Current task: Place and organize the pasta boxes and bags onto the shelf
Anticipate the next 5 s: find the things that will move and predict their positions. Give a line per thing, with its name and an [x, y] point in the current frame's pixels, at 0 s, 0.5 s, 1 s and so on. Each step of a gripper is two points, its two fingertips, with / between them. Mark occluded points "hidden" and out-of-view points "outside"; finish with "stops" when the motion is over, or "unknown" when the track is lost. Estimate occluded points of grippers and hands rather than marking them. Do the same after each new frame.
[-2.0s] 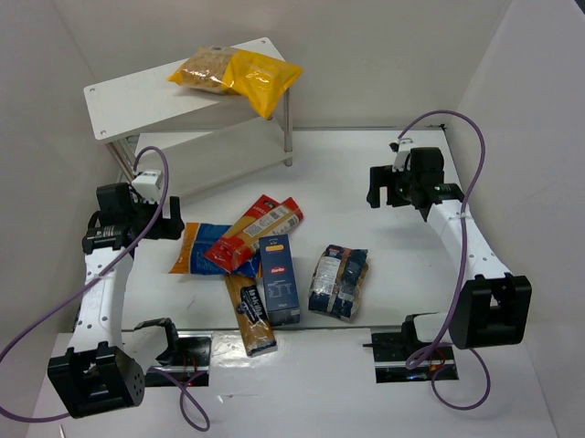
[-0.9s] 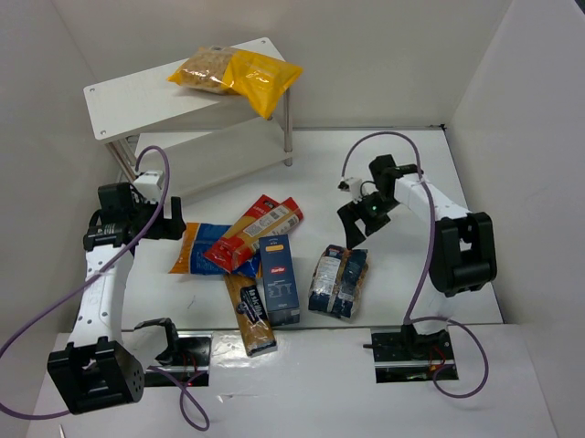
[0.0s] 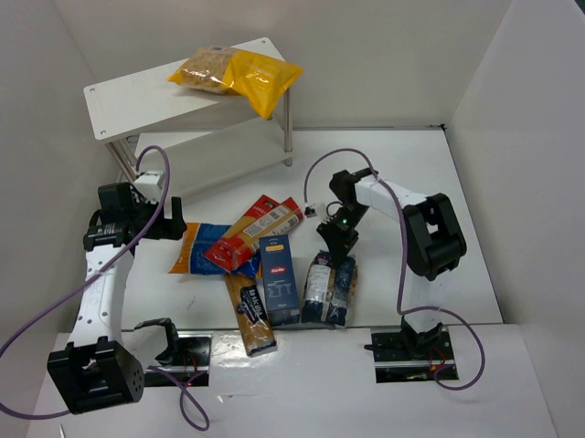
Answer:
dark blue pasta bag: [330, 288] [316, 216] [320, 216] [319, 216] [319, 216] [319, 216] [318, 215] [313, 215] [307, 204] [295, 190] [269, 191]
robot's left gripper: [155, 223]/[185, 226] [156, 221]/[186, 225] [160, 217]/[190, 224] [160, 217]/[190, 224] [160, 217]/[189, 224] [159, 217]/[189, 224] [159, 217]/[189, 224] [159, 217]/[189, 223] [159, 216]/[189, 223] [176, 214]/[202, 224] [207, 204]/[218, 214]
robot's right gripper: [335, 264]/[337, 262] [319, 195]/[322, 192] [311, 192]/[327, 176] [332, 221]/[355, 213] [330, 212]/[348, 212] [330, 209]/[347, 213] [323, 202]/[336, 208] [316, 202]/[320, 202] [310, 189]/[312, 188] [300, 172]/[302, 170] [264, 174]/[264, 171]

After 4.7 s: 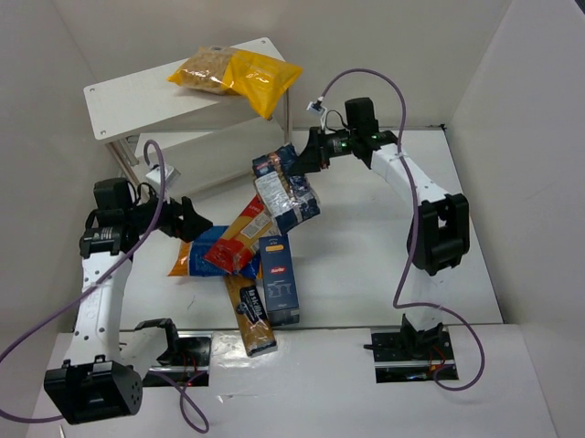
dark blue pasta bag: [286, 189] [260, 193] [240, 189] [230, 181] [229, 180] [227, 185] [228, 189] [229, 197] [226, 198] [204, 178] [154, 142]
robot's left gripper: [190, 210]/[212, 222] [210, 201]/[220, 211] [213, 197]/[222, 206] [215, 182]/[224, 184] [215, 180]/[223, 183] [214, 183]/[222, 186] [212, 184]/[222, 189] [216, 178]/[225, 186] [216, 185]/[224, 189] [195, 166]/[208, 172] [134, 125]/[157, 128]
robot's right gripper: [288, 171]/[289, 169] [256, 179]/[257, 176] [236, 167]/[237, 164] [229, 165]/[230, 161] [228, 166]/[229, 160] [224, 177]/[226, 168] [226, 177]/[226, 172] [219, 181]/[218, 176] [240, 167]/[243, 158] [305, 181]/[320, 174] [322, 214]/[343, 201]

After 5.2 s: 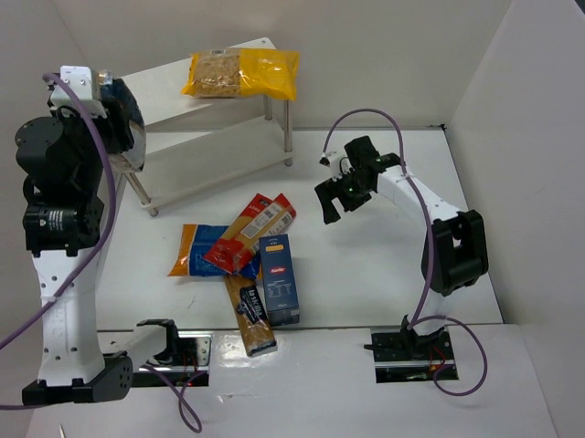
dark blue pasta bag: [118, 123] [106, 90] [110, 79] [116, 76] [131, 87] [139, 101] [135, 109] [121, 110] stops
robot's left gripper: [100, 107]/[128, 108] [85, 65]/[114, 65] [88, 45]/[116, 45] [96, 53]/[122, 54] [125, 67]/[148, 73] [142, 107]/[162, 118] [142, 114]/[158, 128] [128, 114]/[142, 128] [128, 113]/[158, 138] [135, 98]/[173, 122] [85, 126]/[134, 127]
robot's right gripper: [326, 222]/[347, 208] [331, 232]/[351, 218] [332, 232]/[351, 219] [331, 234]/[349, 221] [331, 234]/[349, 221] [330, 236]/[347, 223] [331, 237]/[348, 224] [331, 239]/[348, 226] [331, 239]/[348, 226] [331, 241]/[348, 229] [331, 234]/[349, 220]

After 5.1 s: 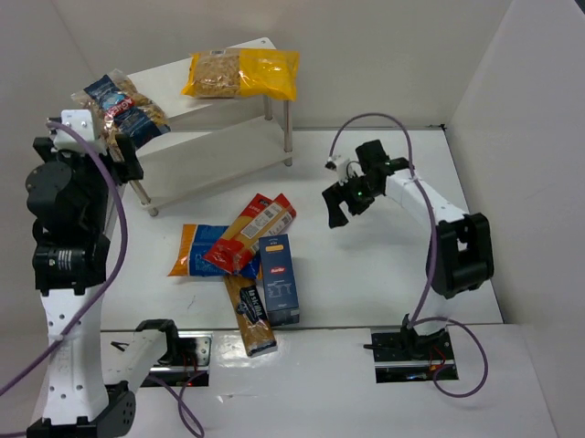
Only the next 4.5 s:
yellow pasta bag: [242, 74] [242, 74] [242, 74] [242, 74] [242, 74] [240, 74] [226, 79] [217, 81] stops
robot's left gripper: [86, 141]/[133, 140] [125, 202]/[162, 201] [127, 210]/[163, 211] stops
robot's right gripper: [330, 225]/[349, 211] [319, 131]/[342, 108] [293, 111]/[310, 95] [276, 115]/[292, 96] [278, 112]/[296, 95] [281, 104]/[281, 104] [244, 120]/[244, 120] [228, 132]/[228, 132] [209, 135]/[217, 122] [192, 174]/[207, 142]

